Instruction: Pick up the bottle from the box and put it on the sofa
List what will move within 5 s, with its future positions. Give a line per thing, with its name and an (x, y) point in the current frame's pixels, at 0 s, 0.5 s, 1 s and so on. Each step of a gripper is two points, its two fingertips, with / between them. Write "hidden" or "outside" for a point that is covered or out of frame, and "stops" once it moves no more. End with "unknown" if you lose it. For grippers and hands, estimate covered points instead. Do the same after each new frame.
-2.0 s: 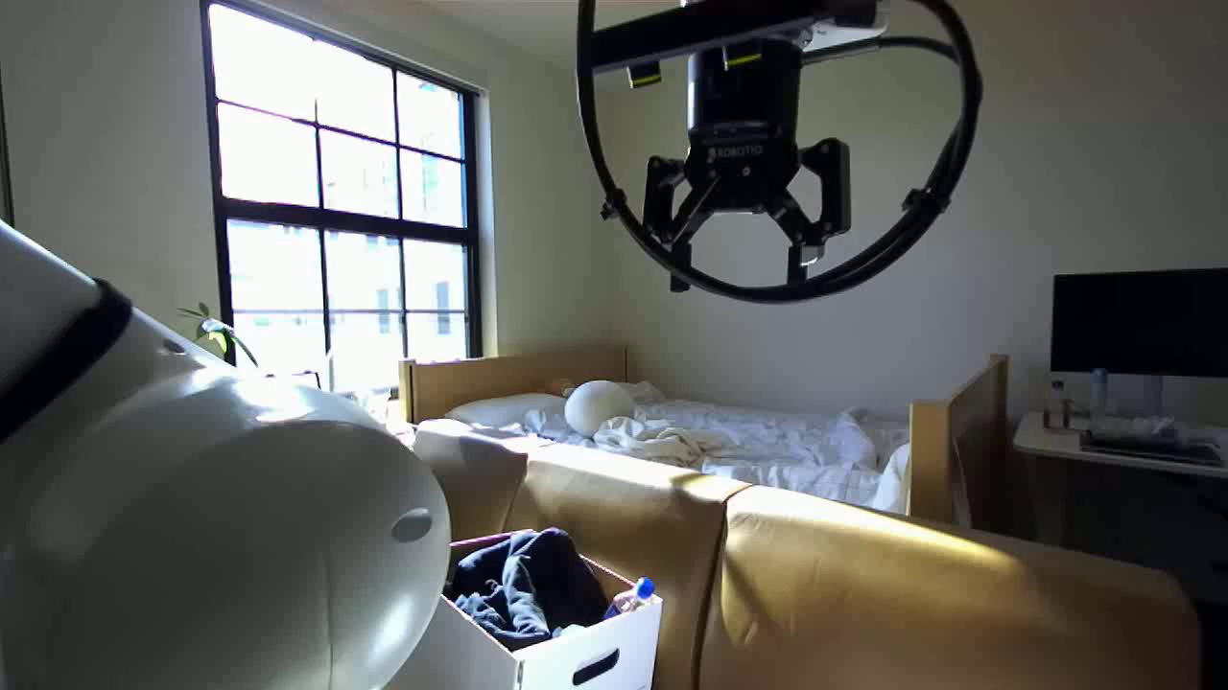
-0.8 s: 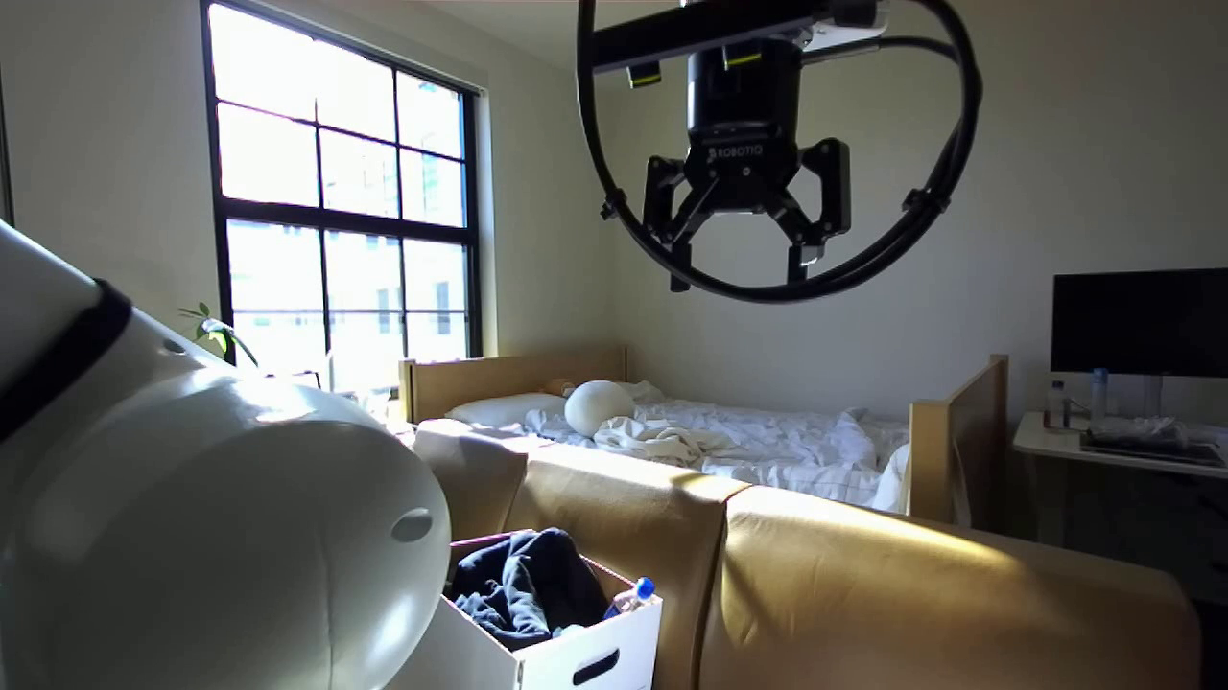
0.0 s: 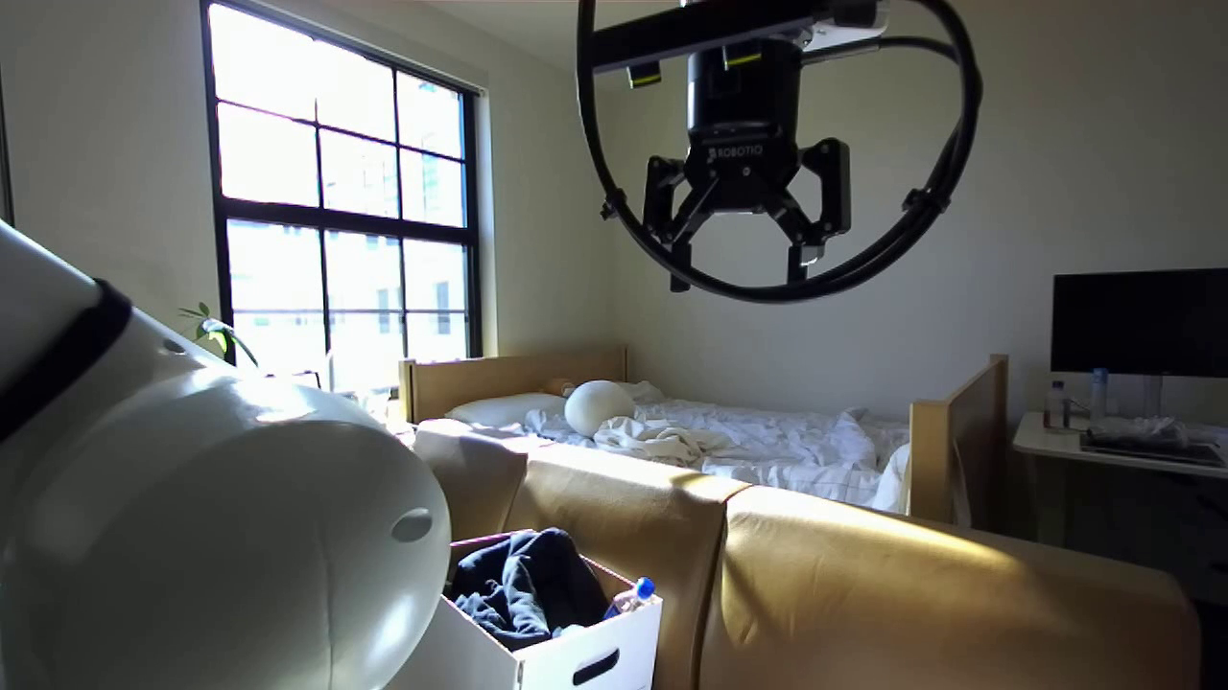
gripper: (793, 300)/(688, 293) (793, 300)/(688, 293) (793, 300)/(688, 293) (793, 300)/(688, 293) (793, 300)/(688, 293) (793, 300)/(688, 293) (793, 300)/(688, 293) (823, 300)/(720, 297) (799, 387)/(724, 373) (699, 512)/(640, 485) (709, 500)/(651, 473)

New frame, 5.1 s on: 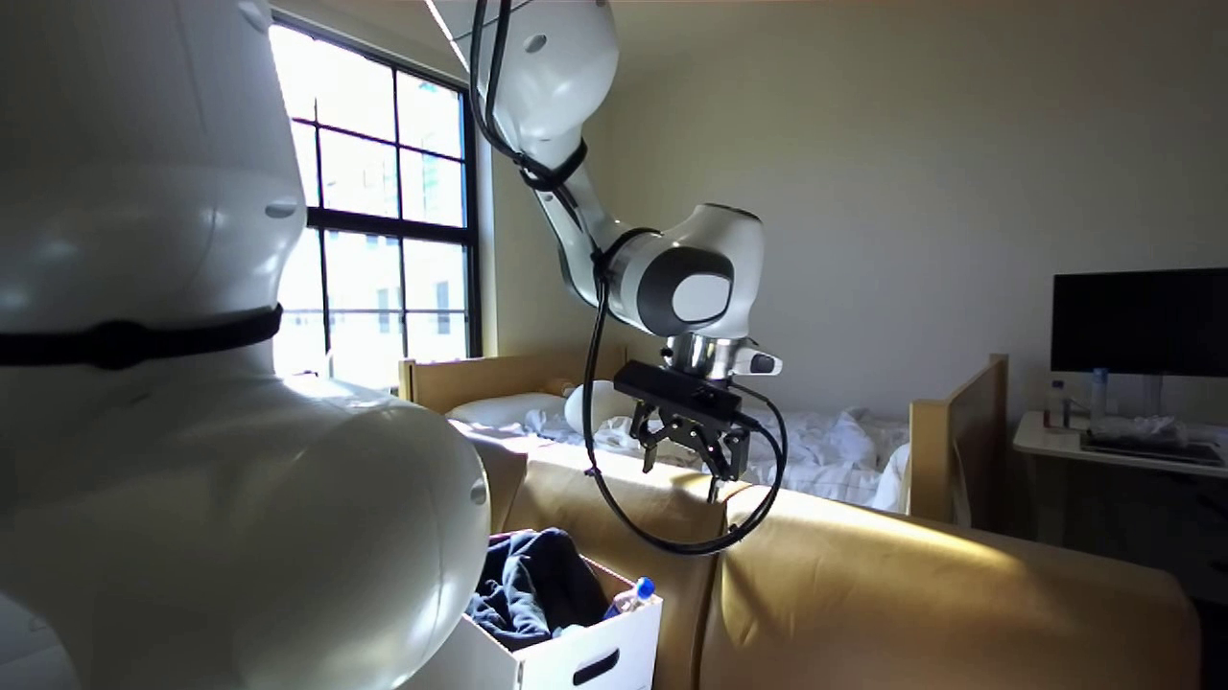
gripper: (709, 500)/(650, 473) (701, 520)/(644, 501) (718, 523)/(675, 497) (651, 550)/(617, 518) (647, 562)/(612, 530) (663, 588)/(629, 553) (654, 607)/(626, 565) (644, 594)/(614, 557) (643, 591)/(608, 559) (648, 593)/(610, 565) (650, 578)/(612, 553)

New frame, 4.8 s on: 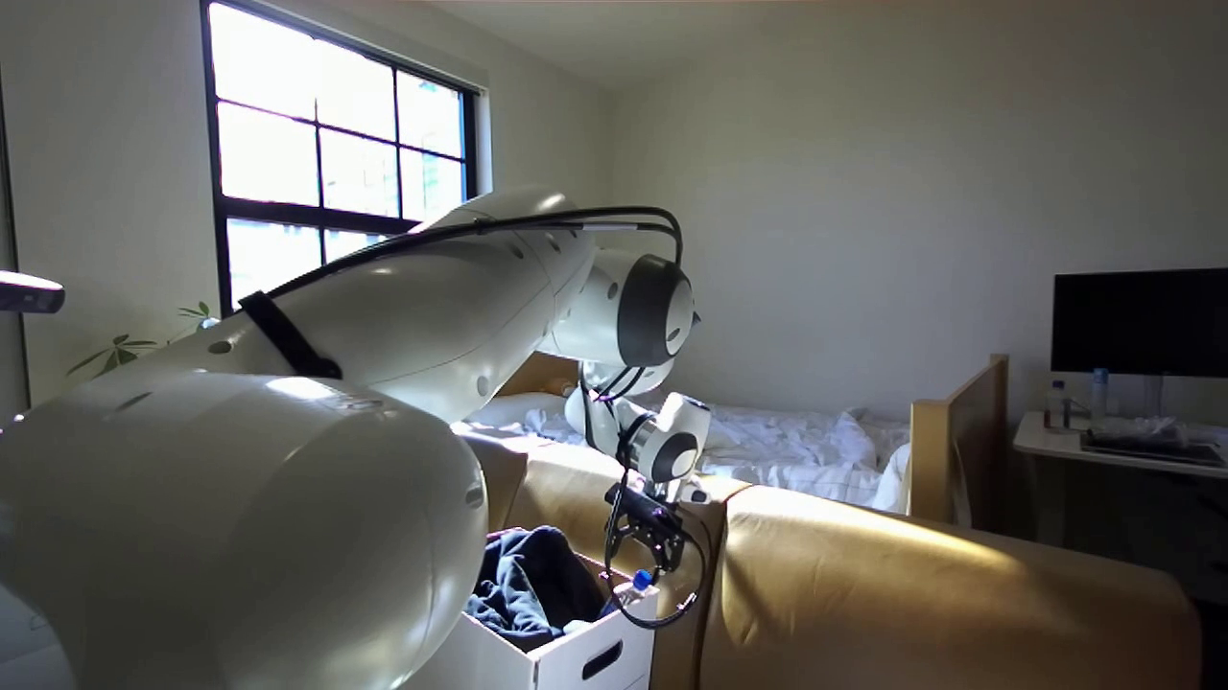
clear water bottle with blue cap: (612, 609) (612, 611) (611, 611) (609, 610) (608, 597) (625, 536) (702, 461) (780, 426) (782, 427) (807, 415) (959, 372)
gripper: (652, 583)/(614, 558) (648, 589)/(612, 562) (644, 587)/(612, 562) (632, 586)/(617, 574) (629, 581)/(616, 571) (631, 497)/(618, 491) (712, 415)/(698, 413) (793, 377)/(777, 374) (785, 379)/(769, 377) (808, 370)/(791, 367) (962, 315)/(938, 315)

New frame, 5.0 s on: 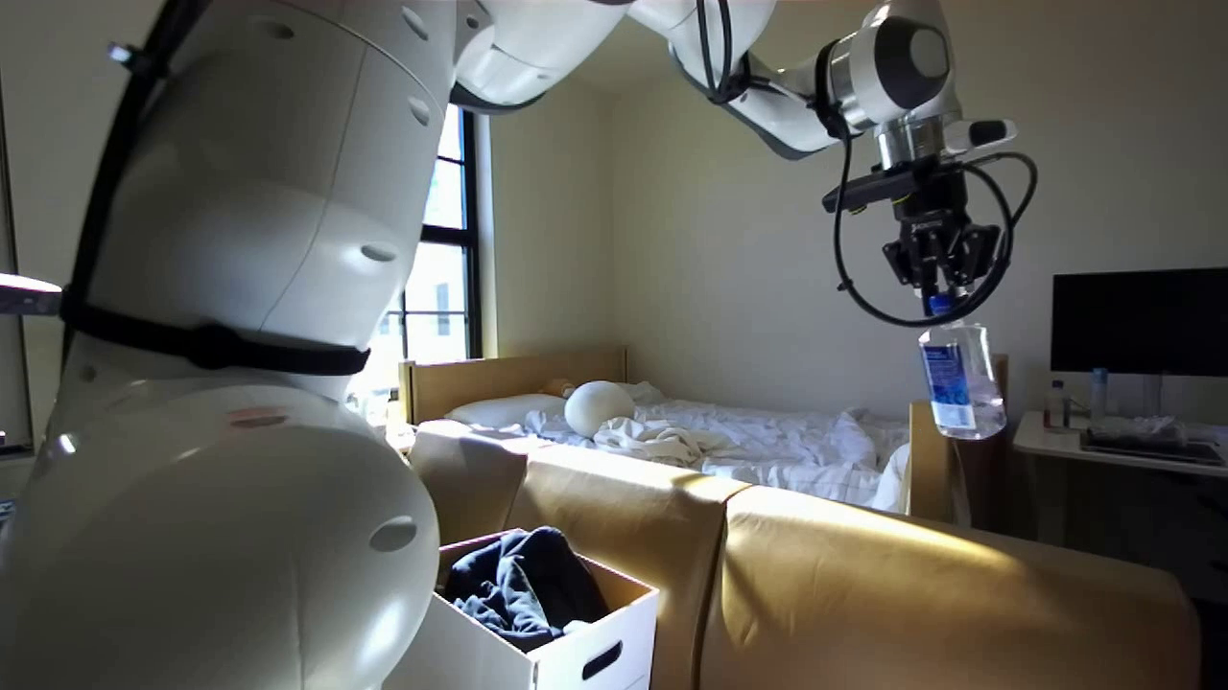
clear water bottle with blue cap: (959, 372) (1184, 377) hidden hidden hidden hidden hidden hidden hidden hidden hidden
gripper: (962, 315)/(938, 315) (1189, 308)/(1149, 312) (1226, 347)/(1188, 348) outside/(1201, 383) outside outside outside outside outside outside/(1226, 635) outside/(1177, 552)

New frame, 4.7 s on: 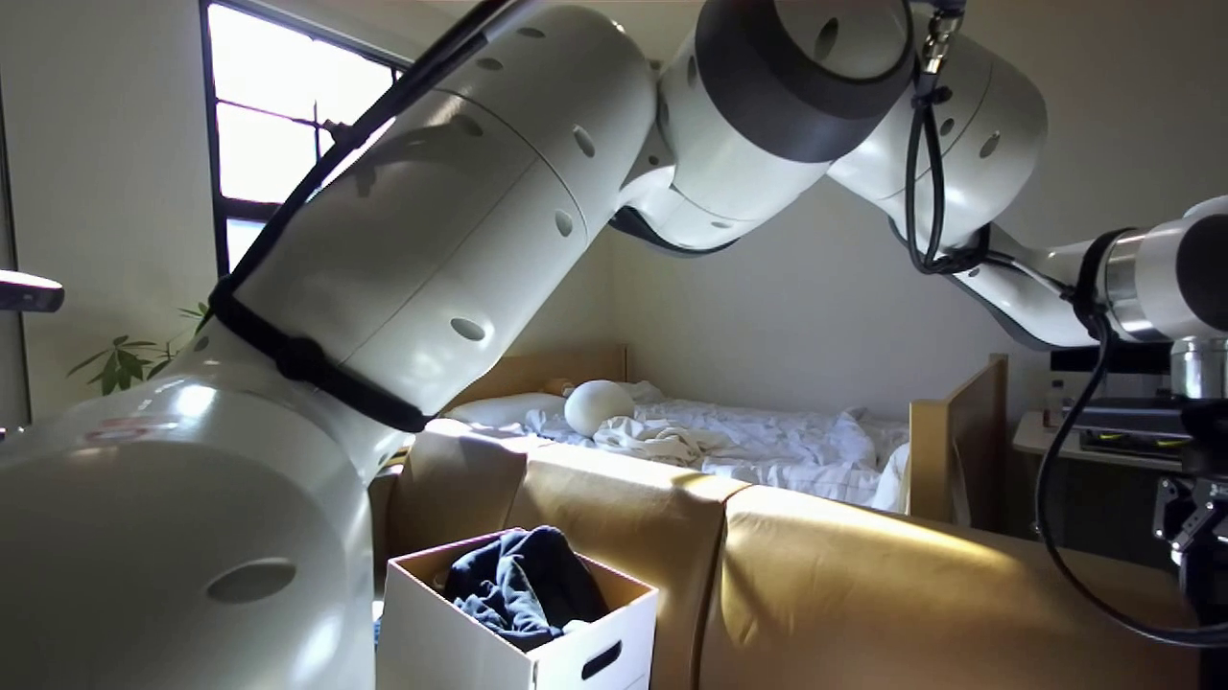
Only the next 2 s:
gripper: outside/(1207, 604) outside/(1166, 534) (1162, 512)/(1070, 491) (1054, 478)/(978, 459) (1033, 477)/(960, 458)

